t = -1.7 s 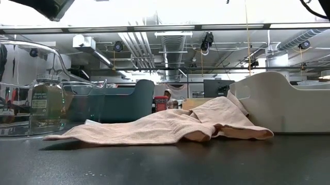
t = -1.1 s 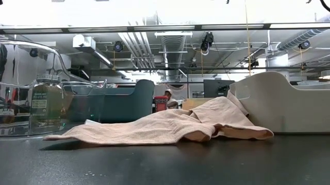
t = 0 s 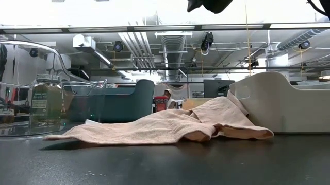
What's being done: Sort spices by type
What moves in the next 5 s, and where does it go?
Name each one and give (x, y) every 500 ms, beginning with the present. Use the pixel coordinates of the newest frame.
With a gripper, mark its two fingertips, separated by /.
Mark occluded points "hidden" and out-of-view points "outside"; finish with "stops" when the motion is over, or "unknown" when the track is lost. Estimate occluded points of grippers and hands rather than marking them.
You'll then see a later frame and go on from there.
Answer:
green-labelled glass herb jar: hidden hidden hidden (104, 6) (103, 1) (103, 2) (101, 1) (36, 29) (17, 76) (11, 91) (12, 94)
left gripper: outside outside outside outside outside outside outside (34, 8)/(52, 10) (19, 50)/(30, 49) (16, 70)/(28, 64) (12, 73)/(28, 70)
right gripper: (188, 11)/(190, 8) (188, 11)/(190, 8) outside outside outside outside outside (110, 4)/(114, 8) (103, 3)/(113, 14) (104, 4)/(114, 15) (105, 6)/(114, 18)

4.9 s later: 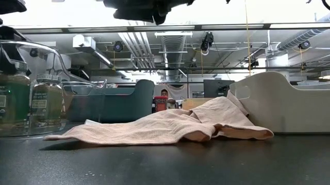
left gripper: (12, 73)/(28, 71) (10, 70)/(27, 69) (9, 67)/(26, 67) (13, 65)/(30, 65) (24, 47)/(37, 50) (19, 63)/(33, 61) (21, 66)/(31, 64) (26, 19)/(31, 16) outside outside outside
right gripper: (104, 5)/(114, 17) (106, 10)/(115, 20) (108, 13)/(115, 23) (107, 12)/(115, 23) (107, 12)/(115, 23) (108, 12)/(115, 23) (108, 13)/(115, 23) (122, 10)/(128, 20) outside outside outside

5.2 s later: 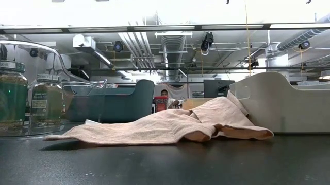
brown spice jar: hidden hidden hidden hidden hidden hidden hidden (202, 33) (209, 59) hidden hidden
right gripper: outside outside outside outside outside outside outside (205, 29)/(210, 35) (210, 55)/(214, 58) (212, 68)/(215, 70) (211, 74)/(214, 74)

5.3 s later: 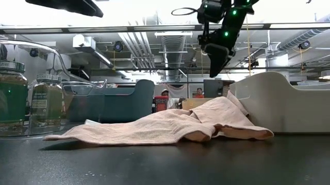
clear jar of yellow spice: hidden hidden hidden hidden hidden hidden hidden (306, 40) (302, 60) hidden hidden
left gripper: (94, 15)/(103, 16) (96, 14)/(104, 13) (99, 13)/(106, 9) (102, 13)/(107, 6) (105, 14)/(108, 4) (109, 17)/(110, 6) stops
right gripper: (211, 77)/(213, 77) outside outside outside outside outside outside (303, 44)/(307, 41) (301, 66)/(303, 63) (312, 105)/(315, 102) (299, 92)/(301, 89)

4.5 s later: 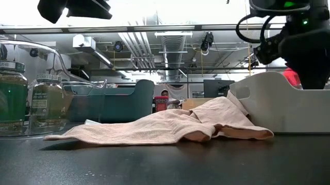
left gripper: (111, 18)/(110, 8) (111, 18)/(110, 9) (111, 17)/(110, 9) (104, 18)/(112, 15) (107, 16)/(109, 14) (103, 16)/(105, 13) (99, 15)/(100, 13) (96, 15)/(98, 13) stops
right gripper: (312, 105)/(315, 102) (299, 92)/(301, 89) (285, 79)/(288, 77) (239, 51)/(242, 52) (194, 26)/(201, 32) (184, 51)/(189, 54) (174, 76)/(178, 76) (167, 93)/(170, 92) (163, 94)/(166, 94) (162, 92)/(165, 92) (161, 94)/(164, 95)

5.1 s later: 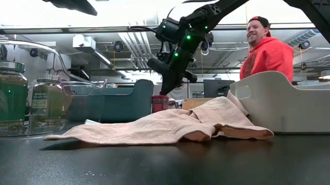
red smoked paprika tin: (160, 106) (160, 106) (160, 105) (158, 106) (158, 105) (158, 105) (158, 105) (156, 105) (153, 105) stops
left gripper: (95, 15)/(97, 13) (95, 16)/(97, 14) (95, 16)/(97, 14) (95, 16)/(97, 14) (97, 23)/(99, 20) (96, 14)/(98, 10) (96, 11)/(98, 7) stops
right gripper: (160, 95)/(164, 95) (162, 94)/(166, 95) (164, 94)/(168, 94) (165, 85)/(168, 85) (167, 79)/(170, 80) (172, 92)/(175, 92) (171, 94)/(174, 95) (166, 93)/(170, 94) (166, 85)/(169, 86) (164, 75)/(166, 77) (155, 78)/(159, 80)

